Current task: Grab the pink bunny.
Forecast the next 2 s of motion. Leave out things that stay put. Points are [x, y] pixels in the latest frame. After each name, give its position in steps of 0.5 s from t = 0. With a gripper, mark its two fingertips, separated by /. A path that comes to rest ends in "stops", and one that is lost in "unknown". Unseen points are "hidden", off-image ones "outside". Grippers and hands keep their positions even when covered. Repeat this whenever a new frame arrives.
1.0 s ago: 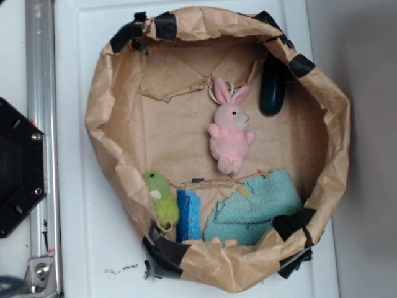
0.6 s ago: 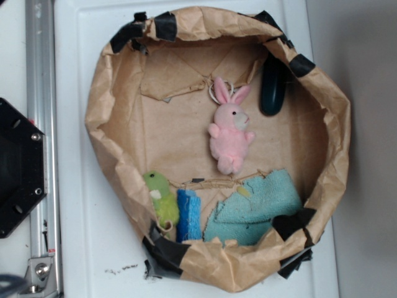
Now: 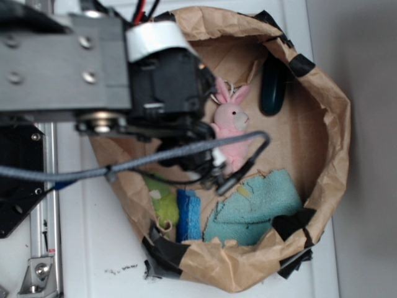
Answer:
pink plush bunny: [231, 130] [231, 130] [231, 130] [235, 131] [212, 115]
robot's right gripper: [150, 96]/[190, 152] [202, 99]/[258, 126] [211, 134]/[258, 159] [225, 137]/[262, 157] [215, 116]/[240, 151]

